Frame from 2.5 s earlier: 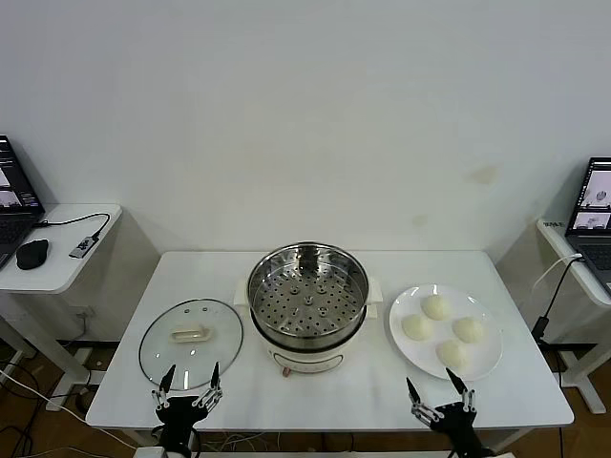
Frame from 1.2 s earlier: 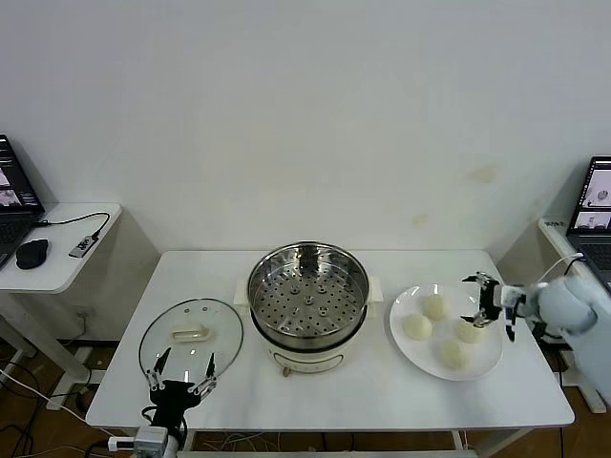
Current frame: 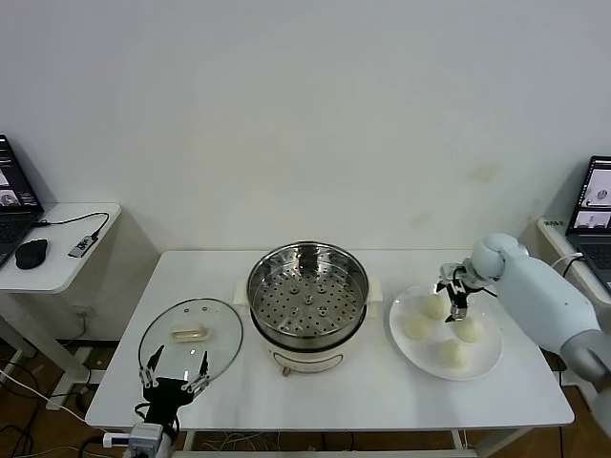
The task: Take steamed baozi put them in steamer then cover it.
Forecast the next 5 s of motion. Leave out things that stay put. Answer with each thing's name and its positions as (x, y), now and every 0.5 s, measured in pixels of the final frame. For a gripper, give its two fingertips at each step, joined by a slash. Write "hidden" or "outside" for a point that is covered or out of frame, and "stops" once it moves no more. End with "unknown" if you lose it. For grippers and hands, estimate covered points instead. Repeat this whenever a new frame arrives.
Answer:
white baozi: (435, 306) (434, 306) (434, 301) (422, 265) (376, 240) (329, 253) (311, 270) (306, 273) stops
robot's left gripper: (164, 345)/(208, 350) (164, 344)/(207, 350) (165, 345)/(208, 351) (168, 346)/(211, 351) (169, 348)/(212, 352) (164, 344)/(207, 347) (161, 343)/(204, 347) (162, 343)/(205, 347) (162, 340)/(205, 344) (166, 331)/(210, 337) (165, 330)/(209, 337)
robot's right gripper: (438, 292)/(446, 321) (437, 295)/(443, 319) (438, 291)/(443, 311) (419, 240)/(425, 262) (355, 225)/(366, 249) (309, 252)/(328, 270) (301, 268)/(321, 280) (294, 265)/(317, 276) (301, 245)/(330, 264) (380, 234)/(397, 267) (435, 291)/(445, 327)

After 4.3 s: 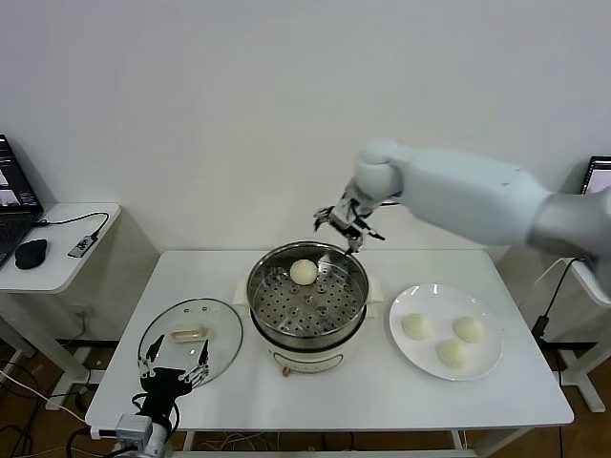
white baozi: (416, 326) (416, 326) (416, 326) (416, 326) (416, 326) (416, 325) (422, 308) (400, 271) (348, 251) (294, 271) (276, 292)
robot's left gripper: (165, 333)/(209, 339) (168, 329)/(211, 336) (162, 333)/(206, 339) (159, 333)/(203, 339) (158, 333)/(202, 339) (157, 333)/(201, 339) (158, 330)/(202, 337) (162, 327)/(206, 333) (159, 325)/(203, 330) stops
robot's right gripper: (341, 226)/(364, 255) (422, 267)/(434, 303) (446, 309)/(456, 343) (432, 311)/(441, 343) (418, 311)/(427, 342) (419, 316)/(424, 337) (426, 299)/(432, 320) (403, 240)/(407, 264) (333, 241)/(335, 266) (292, 268)/(293, 291) (281, 282)/(280, 306)

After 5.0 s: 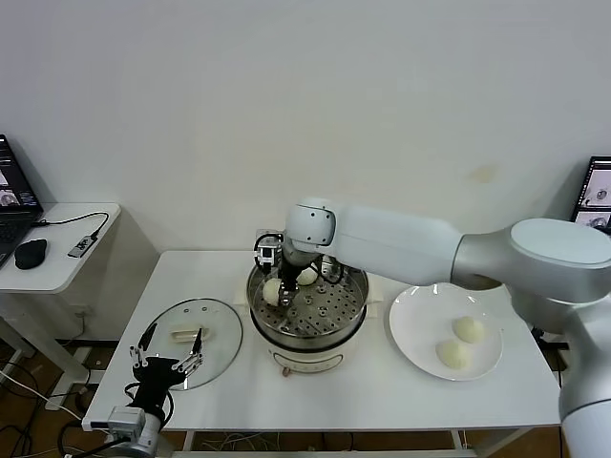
white baozi: (453, 354) (453, 354) (453, 354) (453, 354) (453, 354) (453, 354) (453, 352) (446, 339) (408, 291) (365, 257) (317, 285)
robot's right gripper: (281, 282)/(280, 306) (289, 268)/(289, 301) (360, 256)/(368, 291) (437, 296)/(450, 333) (464, 323)/(477, 359) (461, 333)/(472, 368) (453, 340)/(461, 367) (456, 331)/(463, 355) (432, 261)/(437, 285) (352, 246)/(362, 271) (303, 284)/(322, 303)

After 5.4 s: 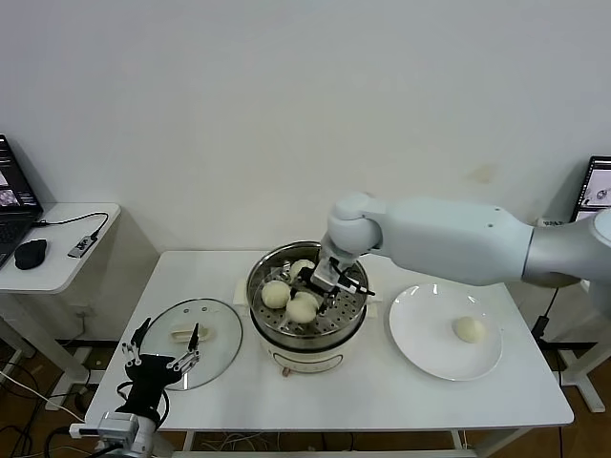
white baozi: (302, 307) (302, 312) (303, 316) stops
white baozi: (468, 329) (468, 329) (468, 329) (468, 329) (468, 329) (468, 329) (468, 329) (468, 327) (465, 305) (427, 268) (375, 261)
robot's left gripper: (151, 317)/(198, 323) (152, 317)/(199, 323) (151, 311)/(198, 318) (161, 309)/(206, 317) stops
robot's right gripper: (294, 303)/(318, 316) (292, 309)/(325, 322) (316, 272)/(347, 295) (408, 264)/(425, 299) (462, 288)/(474, 323) (470, 304)/(478, 336) (471, 314)/(477, 345) (474, 318)/(477, 341) (475, 298)/(478, 320) (433, 245)/(436, 269) (364, 249)/(365, 273)

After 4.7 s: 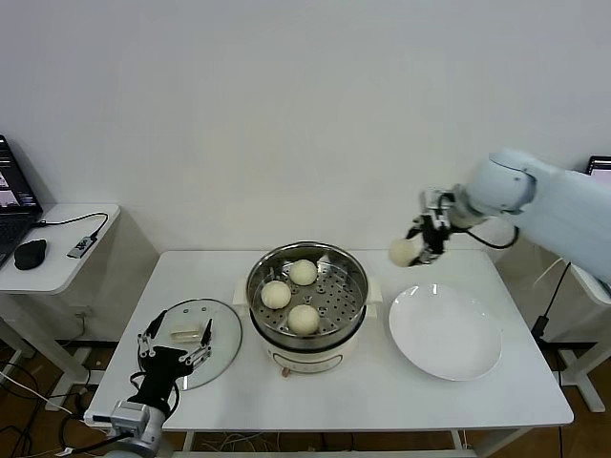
white baozi: (404, 252) (355, 268) (333, 282) (332, 292) stops
robot's left gripper: (166, 310)/(211, 318) (161, 309)/(207, 317) (161, 311)/(206, 318) (161, 311)/(207, 318) (163, 311)/(208, 318) (164, 312)/(209, 320) (161, 317)/(206, 324) (149, 323)/(185, 341) (170, 321)/(185, 344) (178, 310)/(188, 333) (183, 302)/(190, 325)
robot's right gripper: (403, 241)/(406, 266) (351, 256)/(350, 280) (342, 273)/(341, 296) (340, 275)/(339, 303) (342, 252)/(337, 286) (347, 227)/(327, 260) (394, 222)/(360, 244) (519, 299)/(476, 302) (569, 364)/(521, 359) (577, 389)/(527, 383) (573, 398)/(524, 393)

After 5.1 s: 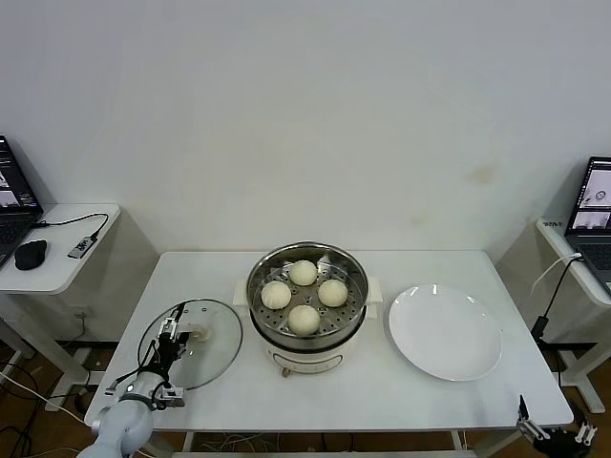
glass lid with cream handle: (191, 343) (190, 343) (176, 336) (167, 311) (198, 289) (255, 282) (280, 283) (296, 286) (307, 289) stops
robot's left gripper: (183, 301)/(191, 323) (188, 307)/(191, 316) (178, 306)/(179, 308) (149, 273)/(151, 276) (195, 250)/(196, 252) (254, 241)/(254, 244) (296, 242)/(296, 245) (306, 244)/(306, 246) (308, 248)/(308, 251) (312, 251)/(312, 254) (313, 253)/(313, 256)
robot's right gripper: (572, 400)/(523, 394) (562, 402)/(514, 397) (549, 395)/(503, 392) (537, 380)/(491, 379) (517, 373)/(472, 373) (503, 372)/(461, 373) (502, 375)/(460, 377) (499, 377)/(457, 379) (496, 379)/(455, 382) stops

